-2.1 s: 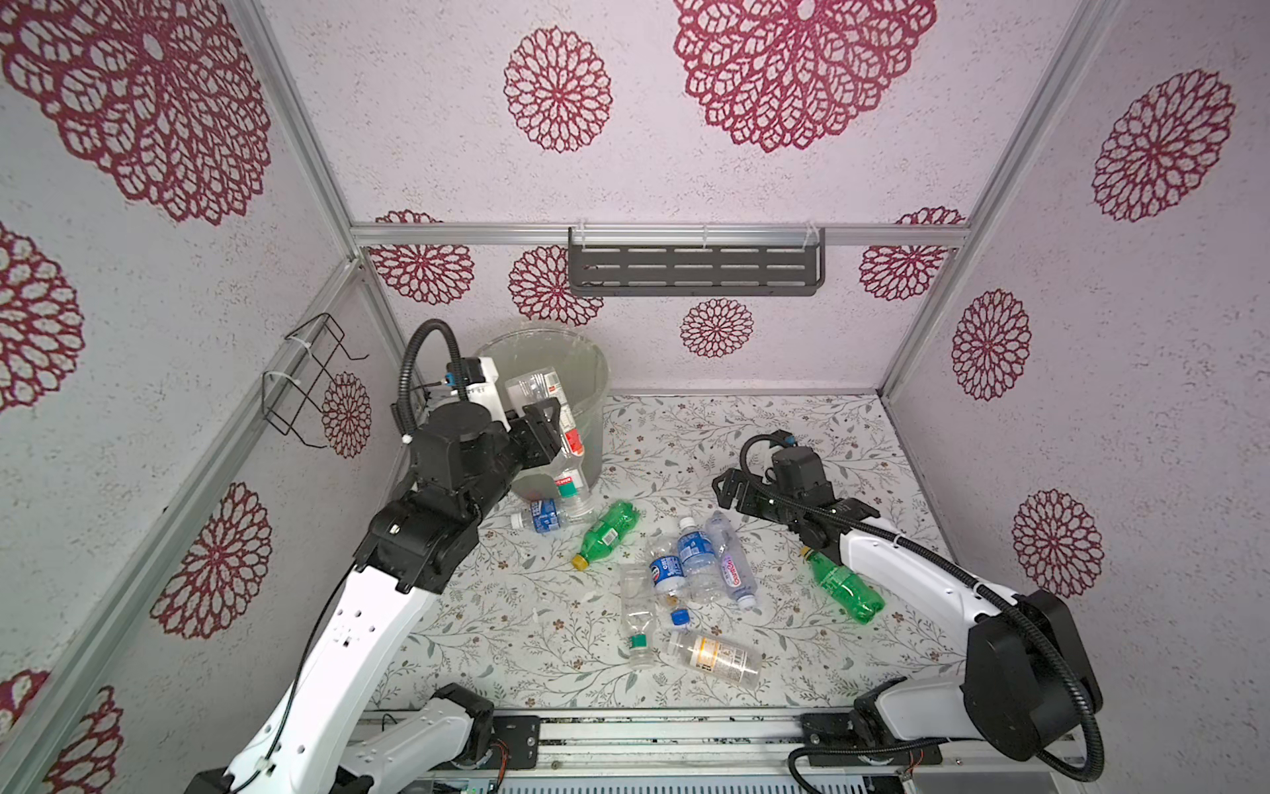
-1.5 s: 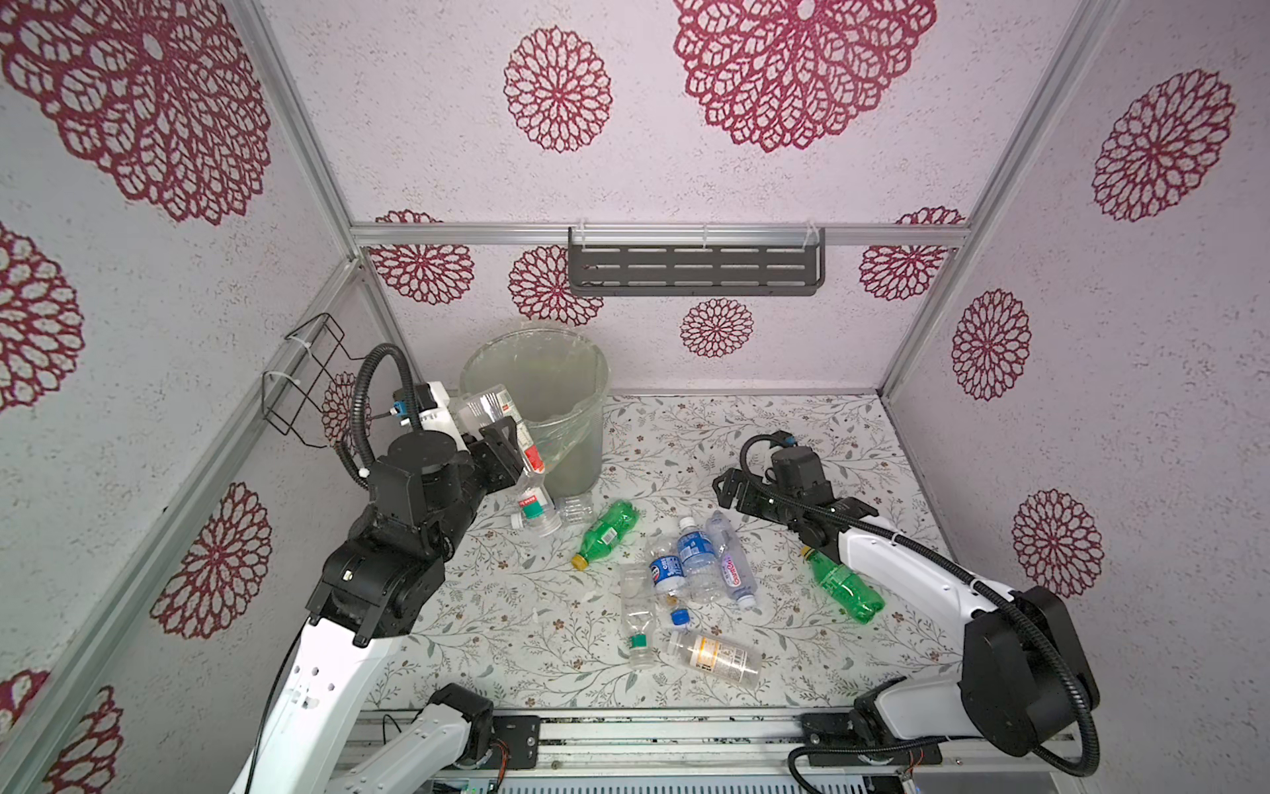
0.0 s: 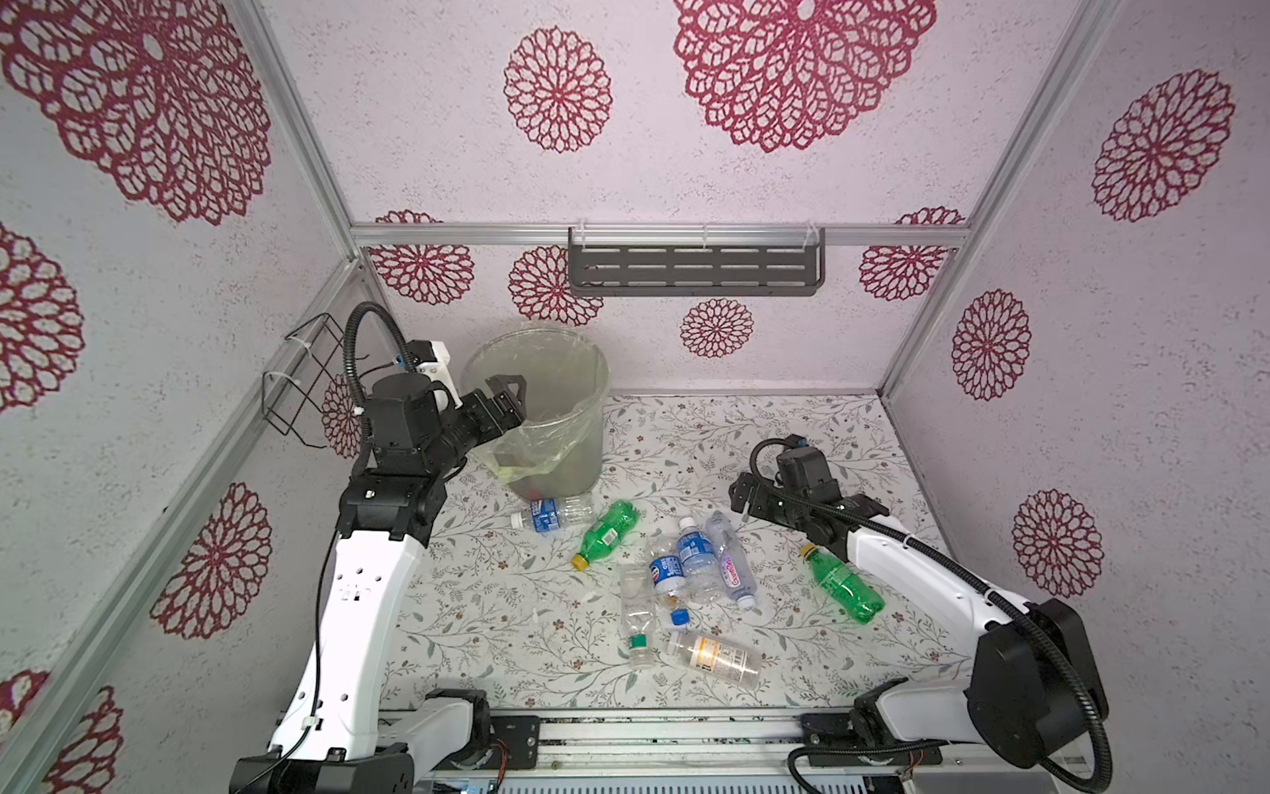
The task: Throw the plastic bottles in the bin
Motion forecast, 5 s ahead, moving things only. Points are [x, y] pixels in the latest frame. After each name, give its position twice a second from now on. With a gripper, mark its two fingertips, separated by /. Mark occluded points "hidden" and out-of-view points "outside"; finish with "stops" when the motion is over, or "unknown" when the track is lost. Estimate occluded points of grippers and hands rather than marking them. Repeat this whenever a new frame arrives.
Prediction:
clear bottle with pink label: [730, 558] [730, 558] [730, 558] [730, 558] [730, 558] [730, 558] [730, 558] [733, 560] [737, 558] [744, 551] [744, 535]
left gripper: [522, 415]/[520, 381] [552, 440]/[554, 405] [581, 463]/[587, 428] [606, 477]/[614, 445] [617, 485]/[625, 453] stops
right gripper: [732, 510]/[730, 488] [737, 516]/[736, 494] [740, 524]/[739, 503] [738, 544]/[734, 524] [732, 550]/[726, 531] [730, 556]/[724, 538] [724, 560]/[718, 542] [725, 562]/[719, 543] [728, 560]/[723, 543] [733, 553]/[728, 536] [734, 537]/[728, 517]

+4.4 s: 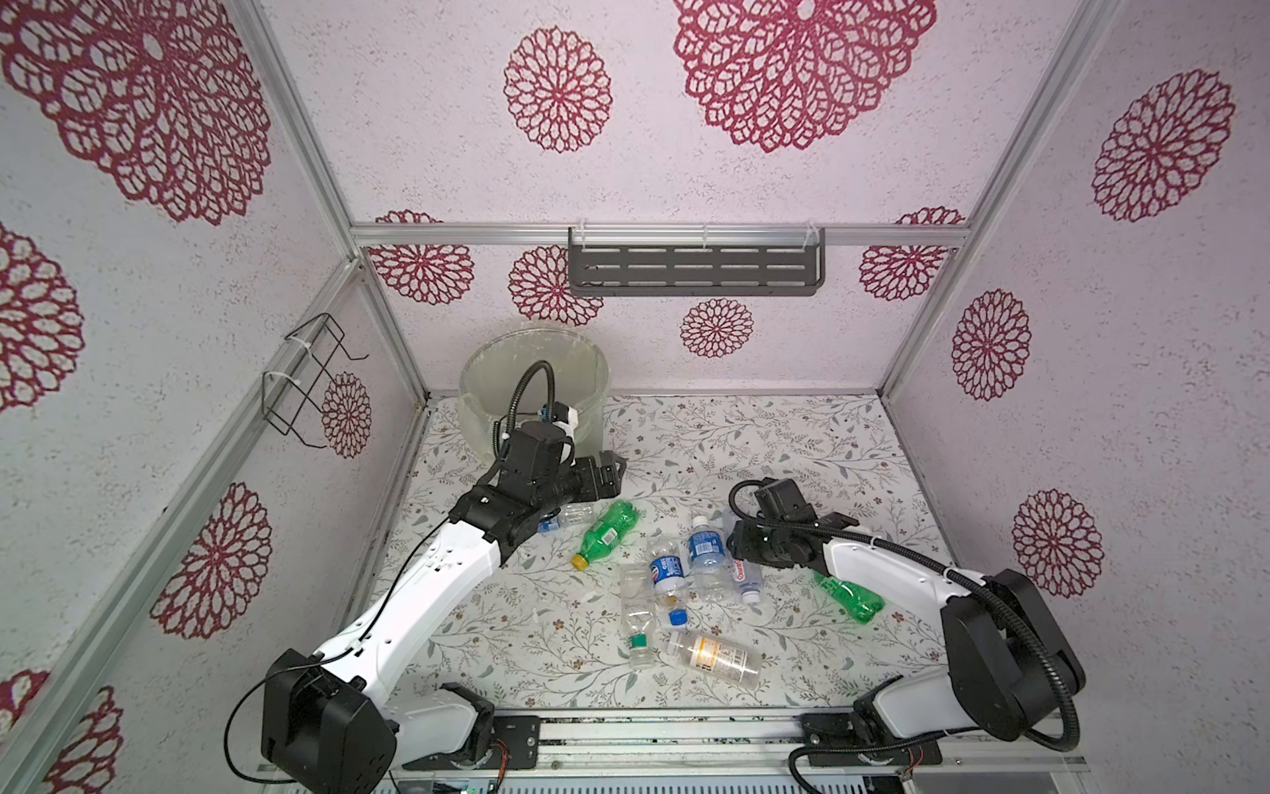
clear bottle with pink label: [744, 554] [744, 538] [742, 522] [731, 490] [716, 447] [697, 414] [680, 396] [639, 367] [583, 330] [562, 379] [575, 387]
left gripper: [619, 492]/[625, 461] [619, 492]/[623, 461] [617, 494]/[623, 461] [613, 501]/[617, 469] [608, 507]/[611, 476] [603, 517]/[605, 486] [596, 531]/[598, 499] [590, 541]/[591, 510] stops
right gripper: [732, 556]/[728, 540] [734, 540]/[728, 520] [732, 526]/[726, 506] [727, 497]/[718, 474] [718, 460]/[704, 434] [702, 432]/[686, 403] [687, 414]/[669, 385] [648, 388]/[629, 356] [593, 356]/[571, 320] [609, 374]/[586, 336] [653, 425]/[631, 388]

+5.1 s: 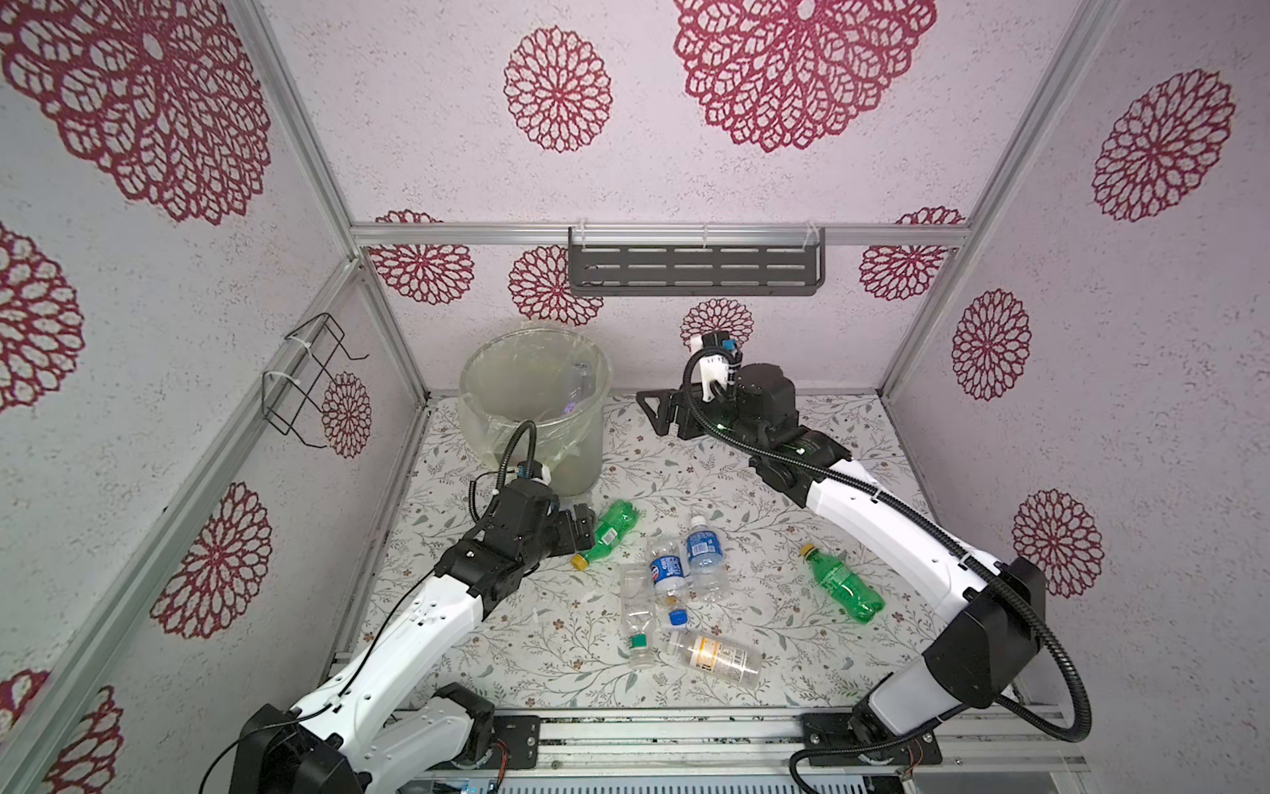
green bottle with yellow cap: [605, 532] [605, 532] [605, 532] [605, 532] [607, 534] [617, 536] [621, 538] [621, 539] [622, 532] [623, 520] [628, 505]
left gripper: [591, 544]/[591, 512] [604, 539]/[601, 507] [615, 537]/[611, 505] [624, 540]/[622, 508] [634, 540]/[632, 510] [637, 546]/[637, 516] [636, 549]/[638, 519] [634, 549]/[636, 520] [633, 542]/[635, 513] [633, 532]/[635, 501] [636, 519]/[637, 486]
right gripper: [659, 433]/[637, 395] [701, 469]/[686, 439] [719, 495]/[708, 467] [724, 500]/[714, 472] [724, 500]/[714, 472] stops

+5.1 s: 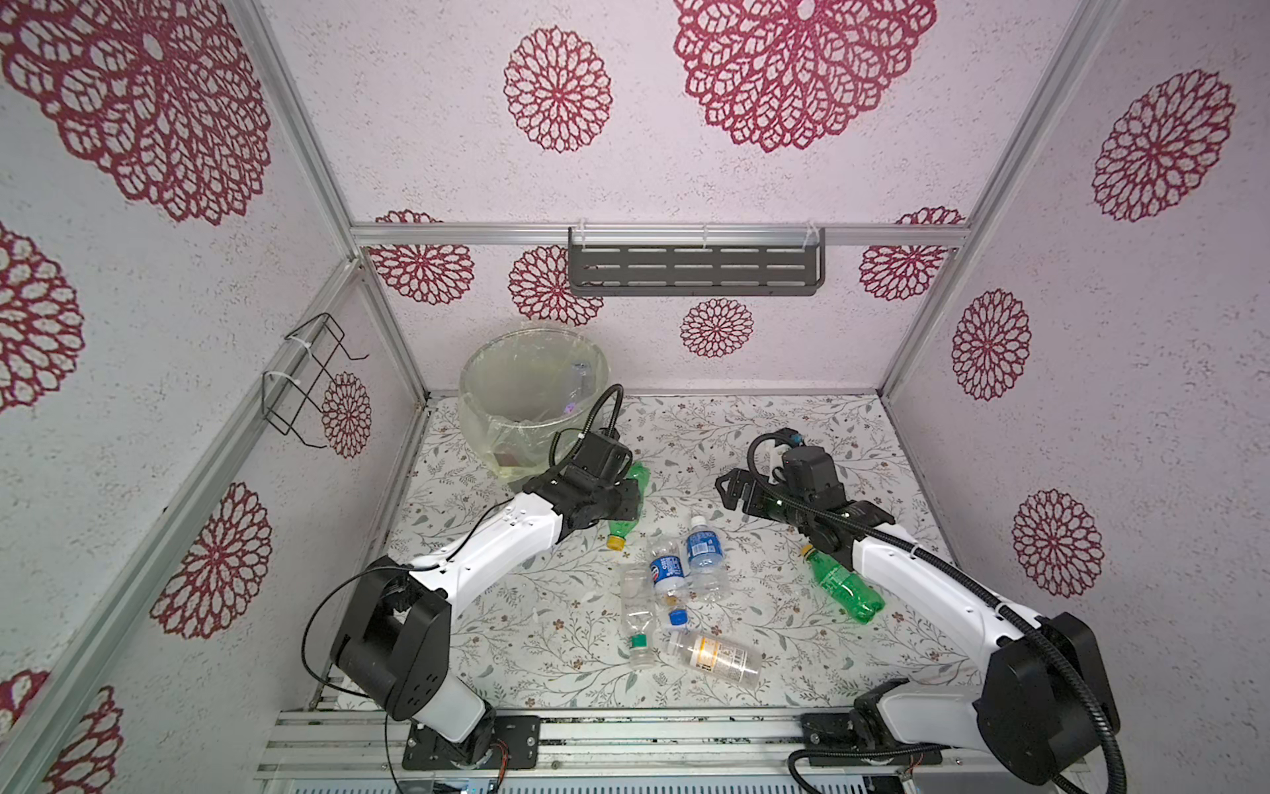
clear bottle with pink label: [577, 387] [577, 387] hidden hidden hidden [577, 387] [577, 387] [566, 391] [554, 395] stops
green bottle with yellow cap: [629, 502] [632, 482] [629, 457] [602, 437] [559, 433] [515, 455] [499, 431] hidden hidden hidden hidden
left gripper: [637, 516]/[637, 482] [636, 501]/[640, 469] [631, 484]/[639, 450] [606, 470]/[612, 433] [568, 469]/[567, 429] [530, 493]/[525, 453] [519, 465]/[511, 421] [522, 442]/[516, 400] [526, 419]/[523, 380] [532, 416]/[532, 378] [539, 428]/[543, 392]
right gripper: [726, 508]/[716, 482] [727, 509]/[719, 484] [728, 510]/[720, 486] [729, 510]/[720, 486] [730, 510]/[720, 484] [730, 510]/[720, 484] [728, 508]/[720, 484] [734, 507]/[727, 483] [739, 505]/[735, 481] [747, 508]/[746, 484] [755, 514]/[759, 490]

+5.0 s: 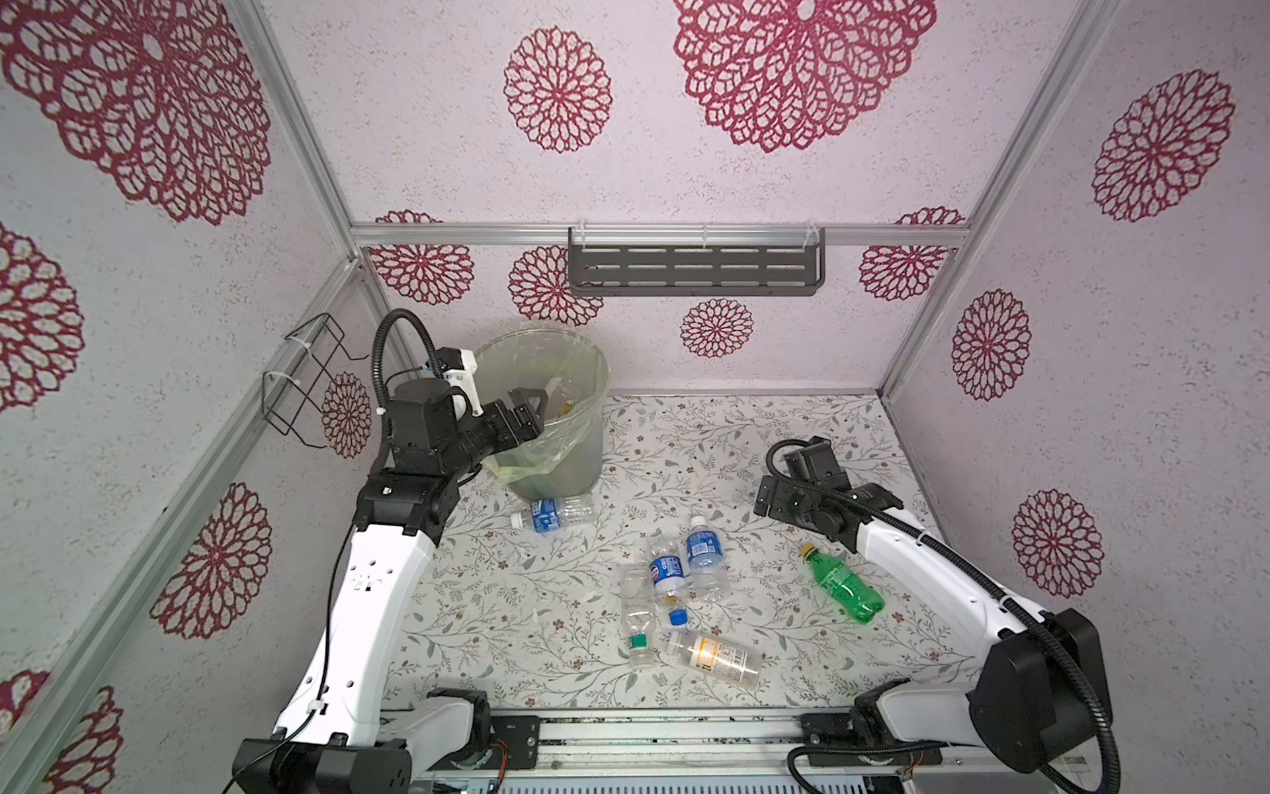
green bottle with yellow cap: [843, 586] [843, 586] [843, 586] [841, 586] [833, 586] [825, 580] [824, 570] [818, 559] [806, 539] [783, 506] [753, 469]
left gripper: [540, 429]/[544, 393] [554, 445]/[559, 412] [560, 451]/[566, 417] [559, 453]/[566, 419] [558, 455]/[565, 421] [558, 455]/[563, 421] [558, 457]/[564, 423] [560, 463]/[565, 432] [557, 471]/[559, 443] [554, 482]/[552, 455] [554, 492]/[552, 466]
right gripper: [756, 514]/[760, 490] [780, 530]/[788, 507] [802, 548]/[813, 527] [814, 567]/[819, 546] [834, 594]/[805, 563] [835, 601]/[802, 570] [832, 590]/[803, 565] [824, 579]/[800, 557] [809, 561]/[791, 538] [783, 531]/[768, 507] [751, 499]/[737, 474]

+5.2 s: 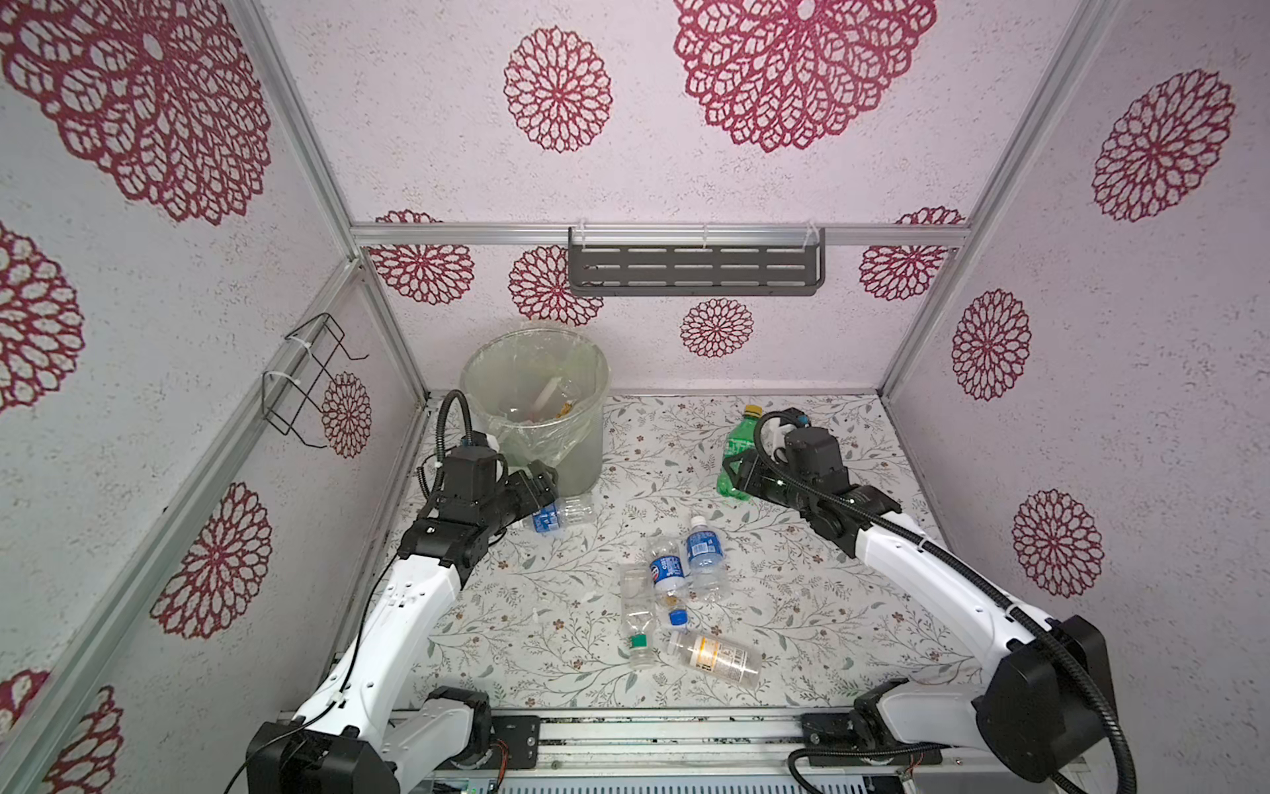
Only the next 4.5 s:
green bottle with yellow cap: [740, 455] [705, 415] [670, 380] [677, 392] [611, 343] [551, 392] [542, 413] stops
left gripper: [554, 496]/[552, 470] [555, 503]/[552, 475] [557, 509]/[555, 483] [559, 513]/[556, 488] [560, 514]/[557, 488] [561, 511]/[558, 483] [562, 508]/[558, 481] [575, 518]/[572, 493] [598, 531]/[596, 509] [607, 547]/[603, 523]
right gripper: [738, 486]/[724, 461] [706, 453]/[689, 426] [674, 421]/[656, 392] [683, 436]/[665, 406] [613, 402]/[599, 367] [591, 419]/[577, 385] [610, 423]/[596, 384] [641, 440]/[629, 403] [671, 470]/[663, 437] [699, 497]/[691, 465]

